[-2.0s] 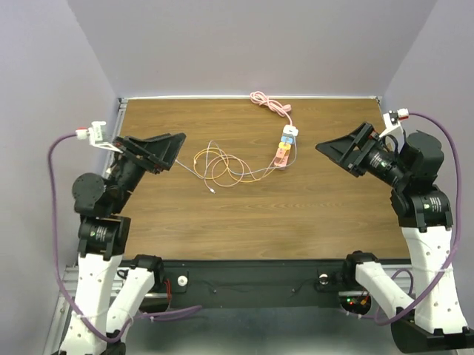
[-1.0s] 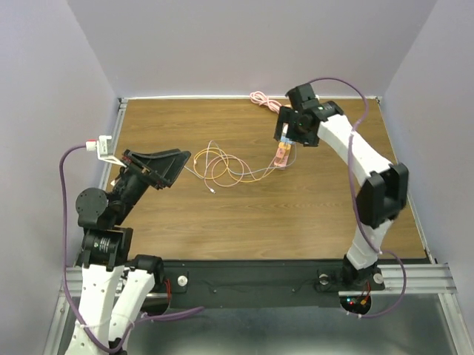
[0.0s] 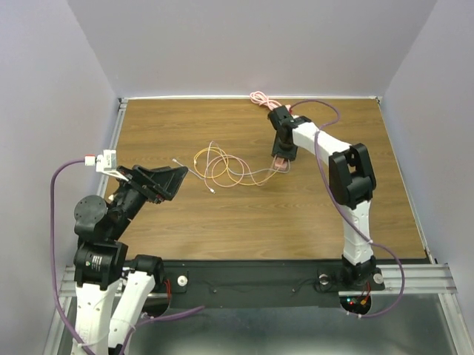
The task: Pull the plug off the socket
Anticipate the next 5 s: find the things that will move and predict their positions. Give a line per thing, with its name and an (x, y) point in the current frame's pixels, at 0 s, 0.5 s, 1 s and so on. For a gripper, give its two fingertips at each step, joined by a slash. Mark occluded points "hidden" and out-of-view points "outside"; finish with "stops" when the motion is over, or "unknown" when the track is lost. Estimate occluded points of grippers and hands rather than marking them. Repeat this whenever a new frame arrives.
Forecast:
pink power strip: (283, 152) (278, 167) (277, 190) (277, 199) stops
salmon pink charger plug: (280, 160) (283, 177) (285, 202) (285, 212) stops
robot's left gripper: (170, 164)/(187, 163) (170, 166)/(187, 165) (180, 171)/(196, 166) (201, 161)/(217, 156) (247, 161)/(247, 161) (274, 177)/(274, 177) (270, 167)/(270, 167) (270, 184)/(270, 184) stops
robot's right gripper: (279, 157)/(288, 159) (274, 179)/(285, 178) (276, 213)/(291, 209) (272, 187)/(296, 185) (300, 185)/(300, 185) (300, 192)/(300, 192) (300, 196)/(300, 196) (294, 199)/(300, 199) (279, 206)/(292, 205) (279, 208)/(294, 205) (276, 214)/(291, 211)

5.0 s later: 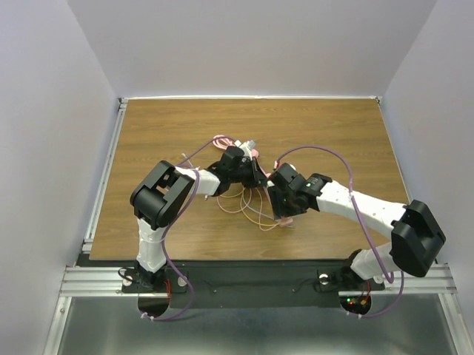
pink power strip: (277, 199) (278, 200) (280, 209) (279, 208) (278, 203) (278, 203) (278, 203) (278, 200) (276, 197) stops
salmon pink charger plug: (285, 213) (287, 213) (291, 220) (286, 224) (283, 217) (283, 217) (283, 217) (284, 214) hidden hidden (270, 215)
yellow charger plug: hidden hidden (284, 210) hidden hidden hidden hidden hidden (277, 199) (279, 199) hidden
blue charger plug: hidden hidden (278, 202) (281, 205) hidden hidden hidden hidden (277, 192) hidden hidden
white charger plug: (276, 184) (276, 185) (276, 192) (280, 195) hidden hidden hidden hidden hidden (280, 180) hidden
robot's left gripper: (270, 184)/(270, 184) (272, 182)/(272, 182) (269, 186)/(269, 186) (268, 175)/(268, 175) (278, 181)/(278, 181) (275, 189)/(275, 189) (275, 194)/(275, 194) (281, 191)/(281, 191) (271, 192)/(271, 192) (265, 197)/(265, 197) (236, 150)/(236, 150)
robot's right gripper: (276, 214)/(291, 211) (280, 209)/(288, 207) (282, 214)/(290, 212) (279, 219)/(287, 218) (277, 215)/(284, 214) (276, 214)/(283, 213) (276, 215)/(283, 214) (276, 213)/(283, 212) (275, 185)/(283, 185) (267, 189)/(275, 189) (270, 212)/(277, 210)

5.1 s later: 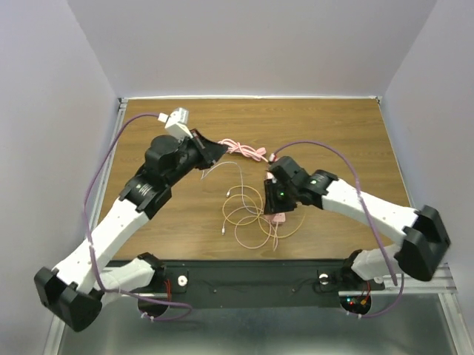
salmon pink charger plug: (270, 215) (210, 205) (198, 203) stops
robot's left gripper: (226, 147)/(226, 147) (199, 156)/(199, 156) (198, 159)/(198, 159) (234, 167)/(234, 167) (277, 167)/(277, 167) (293, 170)/(293, 170) (287, 181)/(287, 181) (280, 181)/(280, 181) stops
robot's right gripper: (263, 212)/(270, 210) (201, 202)/(208, 200) (198, 194)/(220, 189) (244, 191)/(270, 189) (288, 204)/(288, 204) (291, 214)/(291, 214) (286, 215)/(286, 215) (271, 210)/(291, 212) (263, 201)/(284, 200) (266, 199)/(286, 199) (272, 199)/(293, 199)

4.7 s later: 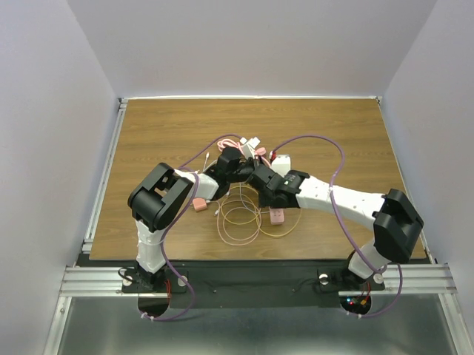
yellow charger plug: hidden hidden hidden hidden hidden (258, 218) (240, 224) (209, 228) (195, 224) stops
robot's left gripper: (279, 182)/(279, 182) (279, 182)/(279, 182) (278, 182)/(278, 182) (278, 182)/(278, 182) (280, 183)/(280, 183) (279, 183)/(279, 183) (262, 141)/(262, 141) (216, 126)/(216, 126) (211, 133)/(211, 133) (230, 135)/(230, 135) (281, 162)/(281, 162)
robot's right gripper: (268, 198)/(288, 198) (272, 199)/(293, 199) (270, 197)/(284, 196) (271, 198)/(283, 198) (270, 177)/(283, 178) (267, 206)/(278, 204) (241, 221)/(251, 217) (196, 226)/(204, 222) (184, 218)/(203, 211) (233, 200)/(257, 194) (270, 207)/(296, 208)

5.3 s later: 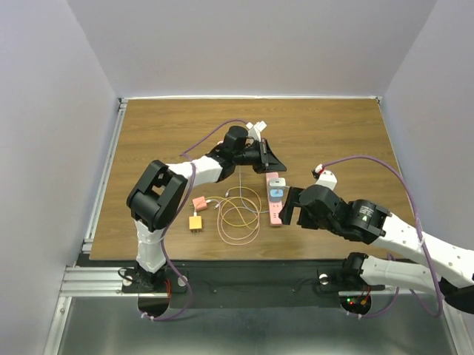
blue charger plug: (276, 195) (276, 195) hidden (276, 195) hidden hidden hidden hidden (295, 222) stops
white charger plug: (277, 183) (277, 183) hidden hidden hidden hidden hidden (270, 193) stops
robot's left gripper: (285, 168)/(285, 168) (288, 175)/(288, 175) (286, 182)/(286, 182) (286, 182)/(286, 182) (286, 182)/(286, 182) (285, 179)/(285, 179) (286, 182)/(286, 182) (282, 188)/(282, 188) (286, 187)/(286, 187) (297, 160)/(297, 160) (269, 169)/(269, 169)
robot's right gripper: (280, 212)/(306, 215) (277, 215)/(303, 217) (267, 205)/(294, 204) (268, 194)/(293, 192) (265, 198)/(288, 196) (265, 194)/(276, 192) (267, 196)/(278, 195) (277, 190)/(288, 189) (296, 191)/(296, 191) (293, 195)/(307, 196) (280, 208)/(295, 208)

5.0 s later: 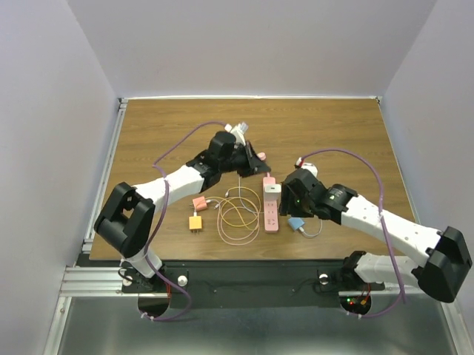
pink power strip: (270, 205) (270, 205) (271, 201) (273, 176) (261, 172) (261, 172) (261, 172) (261, 172) (260, 172) (259, 171) (254, 170)
white charger plug: (272, 192) hidden hidden hidden hidden (268, 160) (268, 160) (268, 160) (265, 159) (263, 159) (258, 157)
robot's left gripper: (269, 170)/(269, 170) (256, 174)/(256, 174) (243, 177)/(243, 177) (242, 178)/(242, 178) (240, 179)/(240, 179) (255, 170)/(255, 170) (264, 173)/(264, 173) (264, 176)/(264, 176) (261, 176)/(261, 176) stops
robot's right gripper: (280, 208)/(295, 208) (263, 225)/(282, 223) (265, 221)/(278, 219) (262, 191)/(274, 193) (249, 186)/(268, 190) (270, 160)/(294, 168) (285, 139)/(308, 148) (270, 143)/(292, 146) (263, 157)/(282, 150) (257, 168)/(273, 160) (262, 161)/(268, 158)

